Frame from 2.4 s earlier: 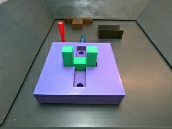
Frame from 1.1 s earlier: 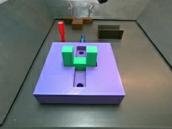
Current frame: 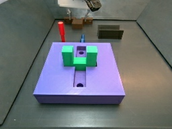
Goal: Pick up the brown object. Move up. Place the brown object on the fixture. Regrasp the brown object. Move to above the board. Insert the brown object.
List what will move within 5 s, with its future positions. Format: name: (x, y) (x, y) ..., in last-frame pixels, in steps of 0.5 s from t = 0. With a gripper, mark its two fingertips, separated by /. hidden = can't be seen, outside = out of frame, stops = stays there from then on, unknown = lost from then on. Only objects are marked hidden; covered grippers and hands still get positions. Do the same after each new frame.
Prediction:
brown T-shaped block: (78, 22) (78, 22) (78, 22) (78, 22) (78, 22) (78, 22) (78, 22) (78, 22) (79, 22) (78, 17) (78, 14)
gripper: (85, 20)/(71, 19) (86, 23)/(72, 21) (86, 24)/(72, 22) (85, 25)/(71, 23) (85, 27)/(71, 25) (83, 28)/(70, 26) (79, 27)/(73, 26) (80, 27)/(73, 26) (80, 26)/(74, 25) (80, 22)/(74, 22) (80, 18)/(74, 18)

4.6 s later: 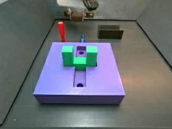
brown T-shaped block: (78, 16) (78, 14) (77, 14) (76, 14) (73, 13) (74, 13) (79, 11) (85, 10) (91, 8) (97, 5) (103, 6)
gripper: (80, 19)/(73, 19) (80, 18)/(74, 18) (79, 19)/(73, 18) (78, 18)/(72, 17) (76, 18)/(69, 17) (75, 17)/(69, 16) (80, 14)/(74, 14) (87, 10)/(80, 9) (93, 9)/(86, 9) (100, 3)/(92, 4) (107, 5)/(99, 5)

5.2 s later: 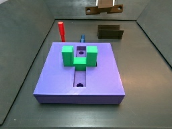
brown T-shaped block: (105, 7) (107, 9) (109, 15) (110, 22) (110, 24) (110, 27) stops
gripper: (109, 6)/(101, 6) (113, 8)/(104, 8) (115, 12)/(106, 13) (116, 21)/(107, 21) (116, 24)/(108, 24) (115, 26)/(108, 26) (120, 25)/(103, 26) (123, 14)/(105, 14) (130, 3)/(111, 3) (130, 4)/(111, 3) (129, 6)/(110, 5)

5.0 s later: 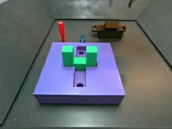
brown T-shaped block: (110, 27) (110, 27) (110, 27) (110, 27) (110, 27) (110, 27) (110, 27) (110, 27) (109, 25) (109, 22) (110, 12)
gripper: (129, 6)/(110, 5) (128, 9)/(109, 8) (124, 16)/(106, 14) (121, 20)/(104, 18) (119, 25)/(102, 23) (117, 28)/(101, 26) (117, 29)/(100, 26) (114, 28)/(104, 26) (113, 26)/(106, 25) (112, 26)/(105, 25) (112, 25)/(105, 24)

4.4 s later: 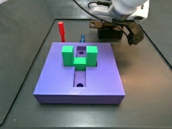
brown T-shaped block: (109, 24) (110, 14) (111, 4) hidden hidden hidden hidden (90, 0) (87, 0) (85, 2) (84, 11)
gripper: (113, 25)/(105, 24) (112, 25)/(104, 24) (116, 7)/(108, 6) outside outside outside outside outside outside outside outside

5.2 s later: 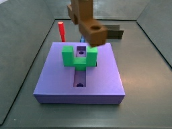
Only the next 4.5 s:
brown T-shaped block: (83, 17) (77, 32) (77, 40) (79, 47) (81, 54) (81, 55) (82, 56) (81, 59) (81, 62) (80, 65)
gripper: outside (75, 17)/(76, 11) (75, 25)/(77, 19) (77, 32)/(78, 25) (80, 41)/(80, 34) (80, 43)/(80, 36) (80, 45)/(81, 38) (78, 47)/(79, 39) (78, 50)/(79, 43) (78, 55)/(79, 48)

